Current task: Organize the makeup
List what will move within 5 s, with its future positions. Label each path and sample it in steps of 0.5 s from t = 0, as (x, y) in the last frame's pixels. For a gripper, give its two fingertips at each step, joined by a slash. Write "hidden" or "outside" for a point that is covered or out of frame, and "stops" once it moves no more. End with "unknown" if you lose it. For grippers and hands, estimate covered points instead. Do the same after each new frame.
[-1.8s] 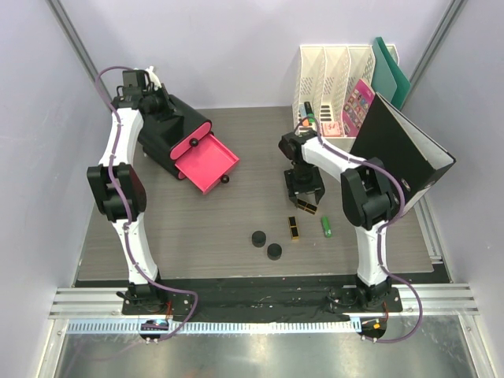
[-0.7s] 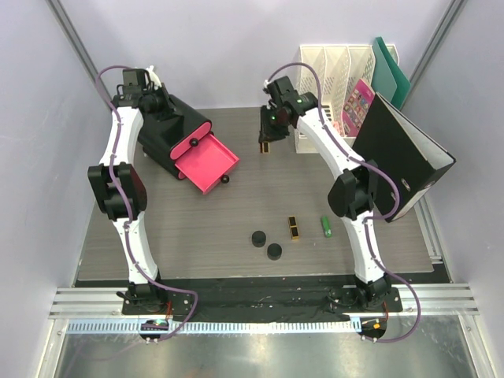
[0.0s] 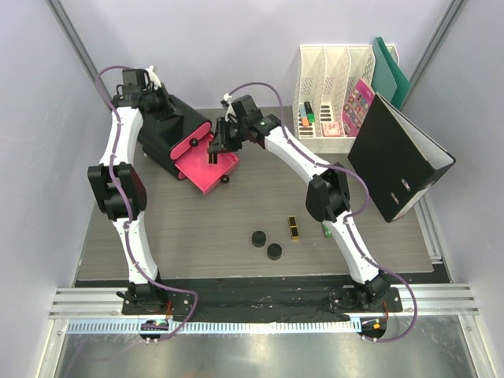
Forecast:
black and gold lipstick: (213, 155) (212, 166) (212, 166) (212, 166) (212, 166) (212, 166) (211, 167) stops
black and gold lipstick: (293, 228) (293, 228) (293, 228) (293, 228) (290, 223) (279, 200) (256, 177) (240, 169) (224, 162) stops
robot's right gripper: (209, 153)/(213, 153) (201, 159)/(216, 161) (224, 148)/(241, 149) (271, 212)/(293, 209) (287, 231)/(302, 228) (274, 199)/(280, 197) (231, 158)/(236, 158) (217, 154)/(222, 154) (214, 149)/(231, 152) (284, 174)/(306, 176) (316, 231)/(339, 229)

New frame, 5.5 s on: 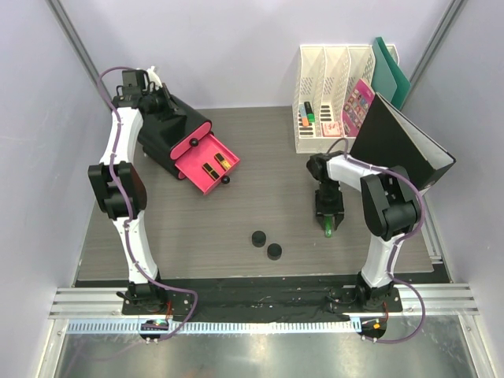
black and gold lipstick: (210, 171) (210, 171) (210, 171) (210, 171) (210, 171) (210, 171) (210, 171) (210, 171) (208, 169) (193, 155) hidden
black and gold lipstick: (223, 161) (223, 161) (223, 161) (223, 161) (223, 161) (223, 161) (223, 161) (223, 161) (221, 158) (204, 145) hidden
green lip balm tube: (328, 226) (301, 203) (250, 164) (217, 155) (209, 165) (215, 165) (218, 165) (218, 165) (216, 163) (199, 151) hidden
pink drawer with black knob: (207, 163) (207, 163) (207, 163) (207, 163) (207, 163) (207, 163) (207, 163) (207, 163) (206, 161) (198, 155) (194, 151)
robot's right gripper: (325, 228)/(336, 228) (315, 211)/(318, 211) (248, 161)/(252, 161) (212, 154)/(215, 154) (203, 157)/(217, 159) (229, 148)/(232, 149) (241, 180)/(241, 180) (234, 188)/(234, 188) (225, 178)/(225, 178) (210, 160)/(210, 160) (200, 152)/(200, 152)

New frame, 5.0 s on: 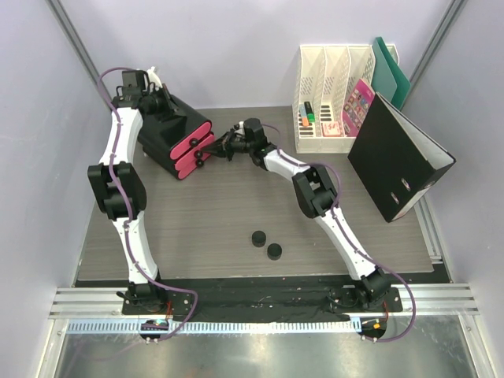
pink drawer with black knob: (195, 161) (195, 161) (195, 161) (195, 161) (195, 161) (199, 164) (206, 169) stops
robot's right gripper: (200, 152)/(200, 152) (199, 153)/(201, 160) (202, 156)/(206, 166) (200, 160)/(204, 169) (196, 164)/(199, 170) (204, 169)/(208, 175) (220, 180)/(224, 186) (228, 180)/(238, 193) (251, 195)/(268, 196) (254, 241)/(273, 229) (252, 243)/(270, 232)

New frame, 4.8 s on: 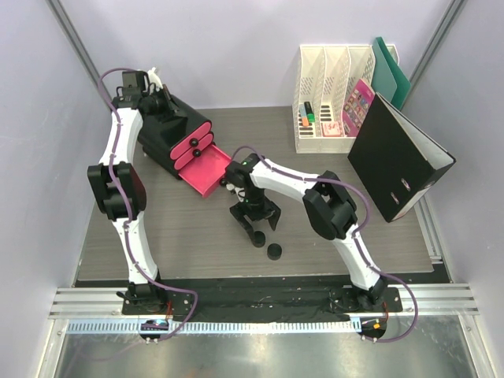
round black jar: (258, 239) (255, 240) (251, 238) (247, 219) hidden hidden hidden (220, 160) (215, 166) (215, 174) (214, 175)
robot's right gripper: (254, 241)/(273, 230) (252, 250)/(265, 241) (254, 251)/(264, 243) (247, 227)/(257, 218) (229, 179)/(240, 173) (216, 170)/(227, 166) (208, 162)/(218, 164) (210, 164)/(219, 169) (208, 163)/(220, 170) (220, 162)/(235, 167) (255, 227)/(275, 218)

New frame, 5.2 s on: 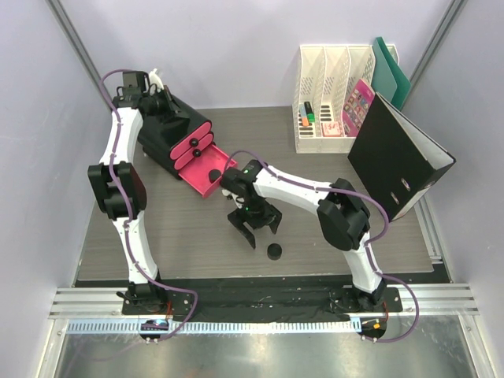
round black jar: (274, 251) (276, 251) (275, 252) (273, 253) (260, 237) (241, 213) hidden hidden hidden (226, 159) (224, 162)
robot's right gripper: (256, 246)/(275, 232) (272, 252)/(287, 240) (270, 255)/(286, 242) (267, 260)/(282, 248) (273, 262)/(283, 253) (245, 221)/(255, 212) (233, 190)/(244, 183) (224, 174)/(235, 170) (209, 168)/(220, 166) (216, 165)/(227, 165) (217, 168)/(232, 169)

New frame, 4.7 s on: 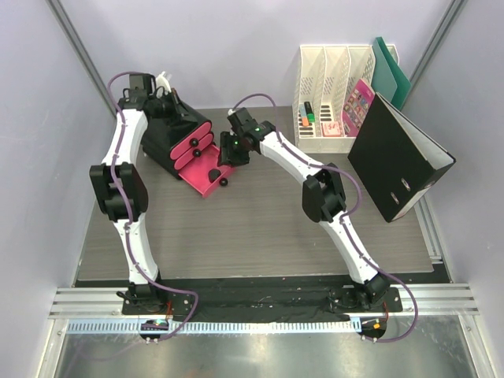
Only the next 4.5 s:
round black jar: (214, 175) (214, 175) (213, 175) (213, 175) (211, 174) (203, 167) (196, 162) hidden hidden hidden
round black jar: (226, 159) (222, 164) (220, 165) (220, 165) (219, 164) (212, 159) (206, 154) hidden hidden hidden
pink drawer with black knob: (207, 170) (207, 170) (207, 170) (207, 170) (206, 170) (202, 166) (197, 163) stops
robot's left gripper: (198, 126)/(198, 126) (199, 126)/(199, 126) (199, 126)/(199, 126) (199, 126)/(199, 126) (199, 126)/(199, 126) (199, 126)/(199, 126) (199, 126)/(199, 126) (199, 126)/(199, 126) (194, 119)/(194, 119) (175, 111)/(190, 104)
robot's right gripper: (219, 166)/(230, 167) (216, 169)/(233, 170) (226, 170)/(233, 170) (234, 178)/(234, 178) (227, 181)/(227, 181) (217, 167)/(217, 167) (209, 158)/(209, 158) (207, 157)/(207, 157) (223, 136)/(224, 137) (259, 147)/(274, 151)

